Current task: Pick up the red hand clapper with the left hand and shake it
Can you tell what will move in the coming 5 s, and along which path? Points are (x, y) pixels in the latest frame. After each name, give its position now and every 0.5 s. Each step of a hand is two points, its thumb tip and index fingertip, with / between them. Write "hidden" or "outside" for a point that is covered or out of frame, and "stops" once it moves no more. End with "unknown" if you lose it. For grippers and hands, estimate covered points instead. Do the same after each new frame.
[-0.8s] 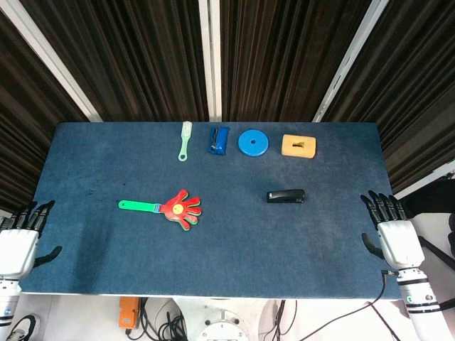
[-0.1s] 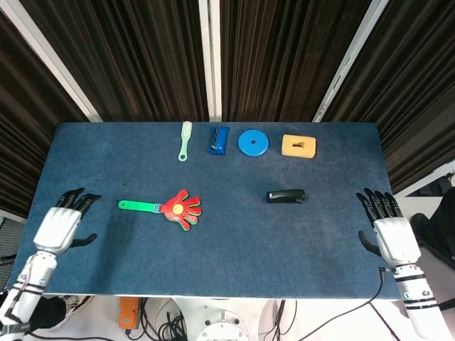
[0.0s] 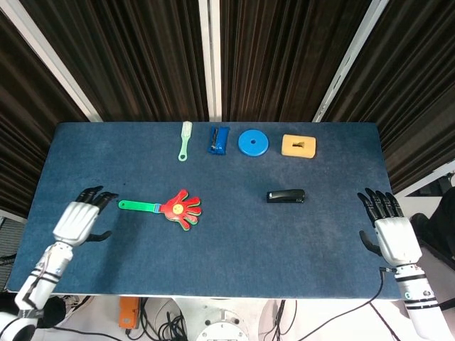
red hand clapper with green handle: (167, 209) (167, 209) (167, 209) (167, 209) (167, 209) (169, 192) (166, 175) (152, 154) (127, 129) (150, 169) (161, 176)
left robot hand: (111, 232)/(118, 195) (135, 226)/(143, 193) (150, 220)/(160, 194) (152, 217)/(161, 198) (153, 216)/(161, 199) (155, 202)/(159, 187) (154, 189)/(155, 175) (142, 172)/(140, 157) (117, 155)/(114, 138) (137, 184)/(138, 170) (147, 191)/(149, 176)
right robot hand: (361, 231)/(358, 193) (370, 230)/(369, 192) (377, 230)/(376, 192) stops

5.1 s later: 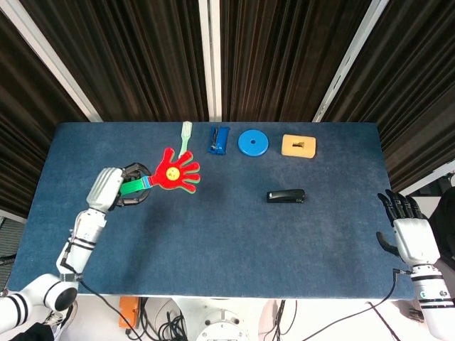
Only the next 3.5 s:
red hand clapper with green handle: (162, 176) (133, 146) (151, 176) (164, 190) (147, 168) (141, 160) (161, 199) (172, 208)
left robot hand: (148, 191)/(150, 175) (127, 172)/(124, 154) (140, 192)/(141, 176) (149, 201)/(153, 186) (138, 186)/(138, 170) (132, 182)/(132, 164) (147, 210)/(152, 195) (158, 217)/(163, 204)

